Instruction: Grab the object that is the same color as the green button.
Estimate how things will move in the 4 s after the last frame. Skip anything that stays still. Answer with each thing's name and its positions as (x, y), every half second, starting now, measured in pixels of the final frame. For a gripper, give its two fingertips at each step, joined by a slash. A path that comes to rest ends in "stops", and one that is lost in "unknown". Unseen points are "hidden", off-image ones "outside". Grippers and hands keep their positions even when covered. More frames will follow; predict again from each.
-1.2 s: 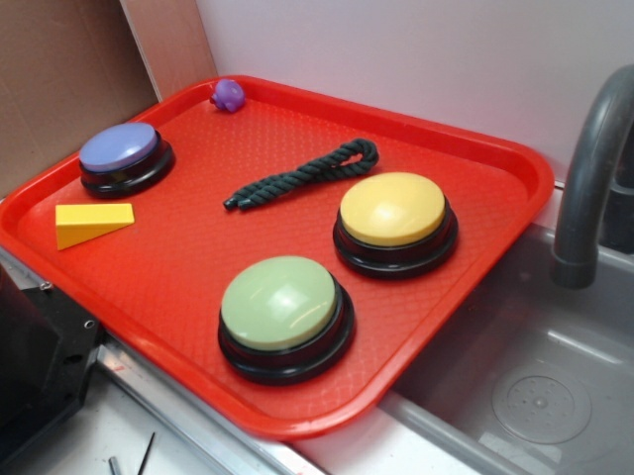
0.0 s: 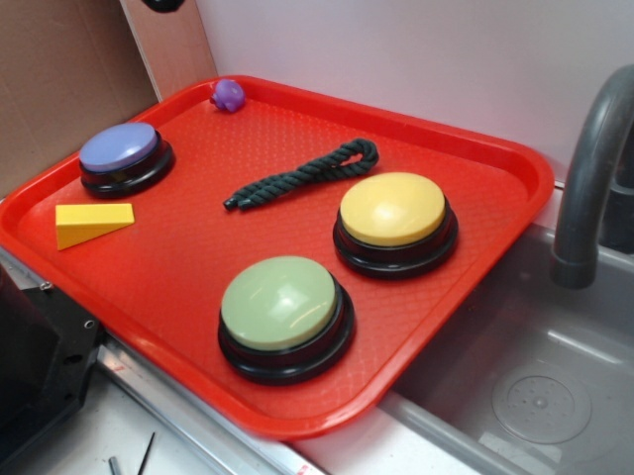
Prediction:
dark green rope: (304, 174) (304, 174) (304, 174) (304, 174) (304, 174) (305, 174) (306, 174) (258, 175) (134, 107)
robot's right gripper: outside (179, 37)/(223, 65) (268, 97)/(317, 128) (290, 131)/(349, 151) (295, 148)/(353, 161) (327, 162)/(383, 176) (340, 165)/(376, 174) (277, 140)/(297, 149) (124, 66)/(142, 72)

